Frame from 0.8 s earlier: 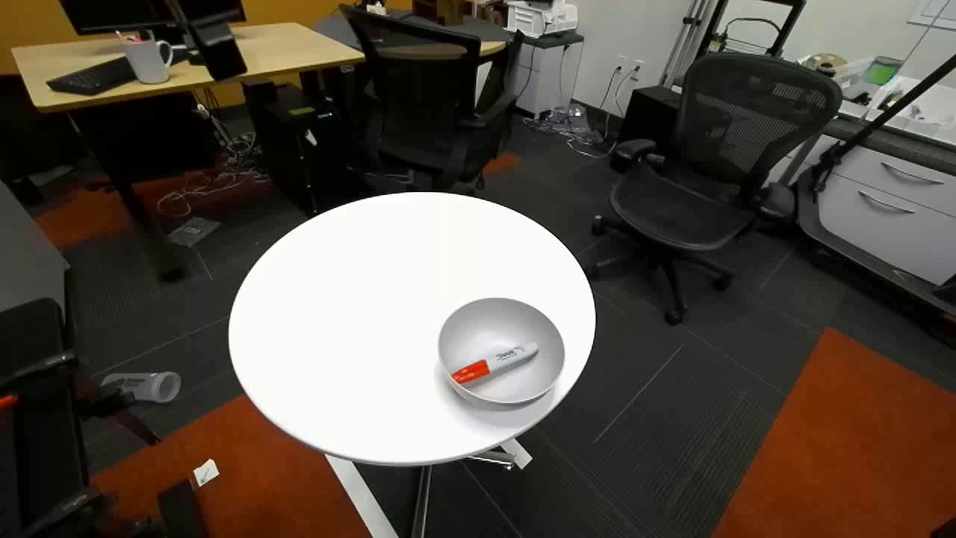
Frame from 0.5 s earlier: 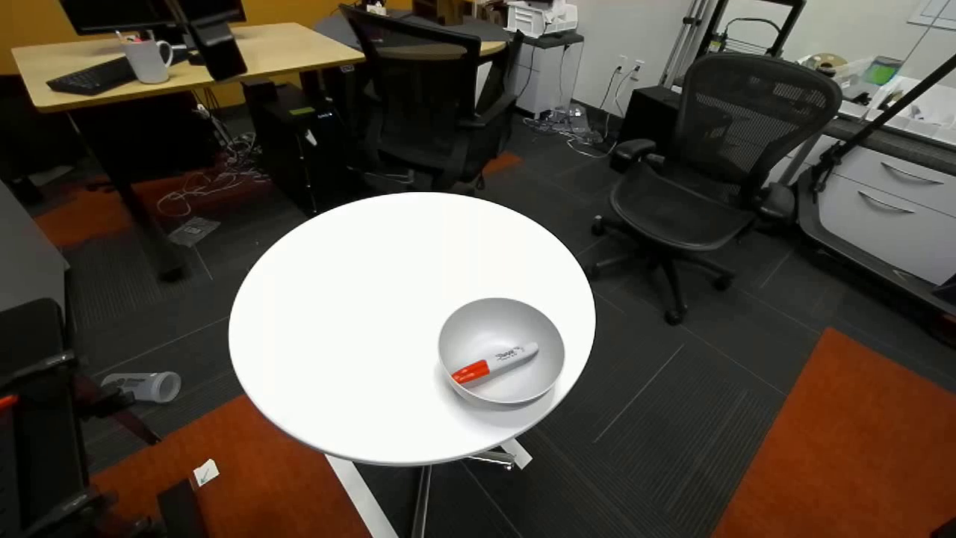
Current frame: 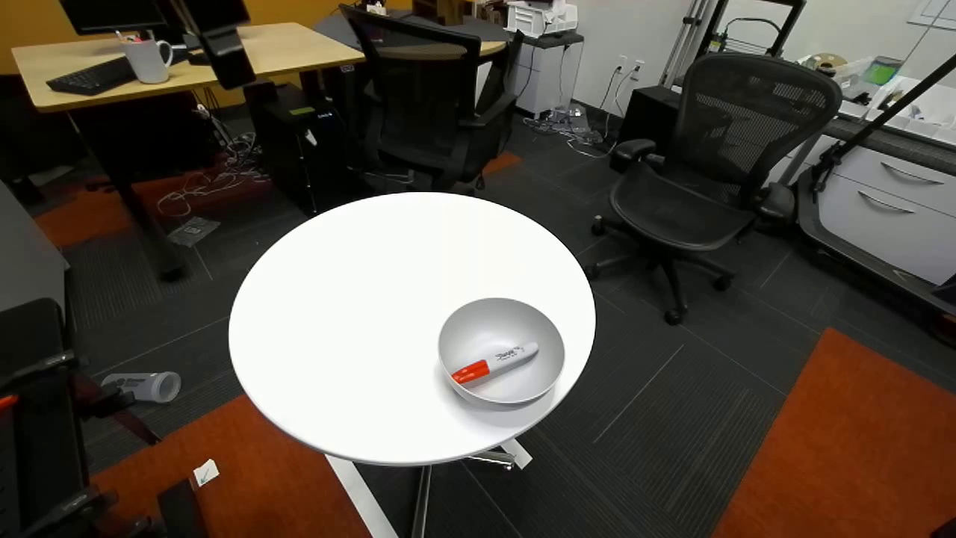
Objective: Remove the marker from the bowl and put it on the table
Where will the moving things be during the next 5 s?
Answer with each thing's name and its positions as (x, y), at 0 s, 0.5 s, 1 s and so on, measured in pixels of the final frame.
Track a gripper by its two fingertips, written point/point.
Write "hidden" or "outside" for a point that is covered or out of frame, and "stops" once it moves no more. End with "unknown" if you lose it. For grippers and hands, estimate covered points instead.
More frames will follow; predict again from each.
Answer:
gripper: (246, 80)/(192, 26) (332, 134)/(282, 83) (403, 196)/(360, 142) (458, 257)/(419, 200) (476, 307)/(441, 253) (494, 324)/(460, 273) (514, 346)/(484, 295) (527, 365)/(500, 315) (525, 375)/(499, 325) (522, 385)/(497, 336) (519, 386)/(500, 349)

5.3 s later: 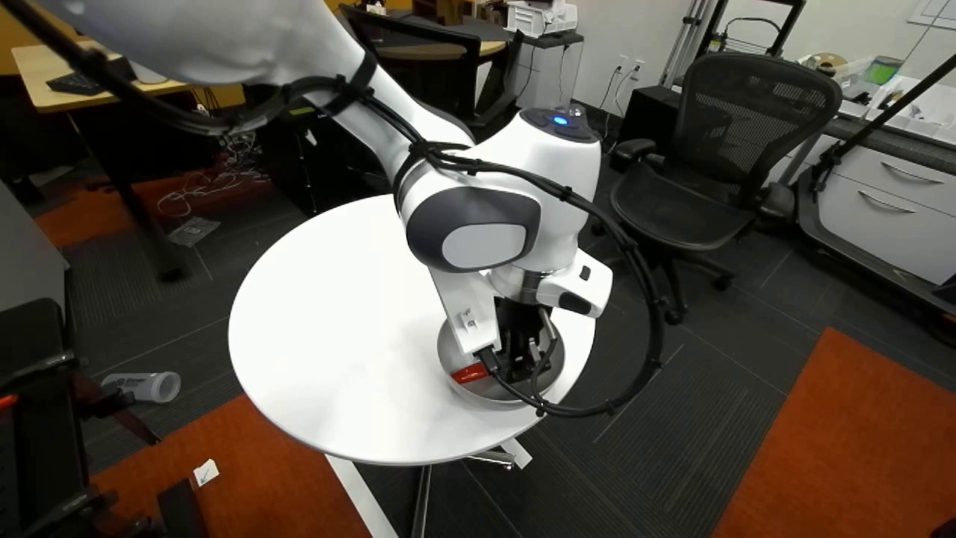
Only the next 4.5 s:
marker with red cap: (496, 365) (496, 359) (497, 314) (459, 265) (419, 255) (379, 245) (357, 239) (359, 241) (362, 253) (365, 264)
gripper: (515, 381)/(503, 359) (513, 372)/(506, 360) (518, 326)/(512, 314) (480, 275)/(474, 264) (432, 236)/(425, 227) (392, 242)/(384, 235) (366, 247)/(357, 240) (375, 245)/(362, 237) (387, 246)/(352, 228) (392, 244)/(353, 224)

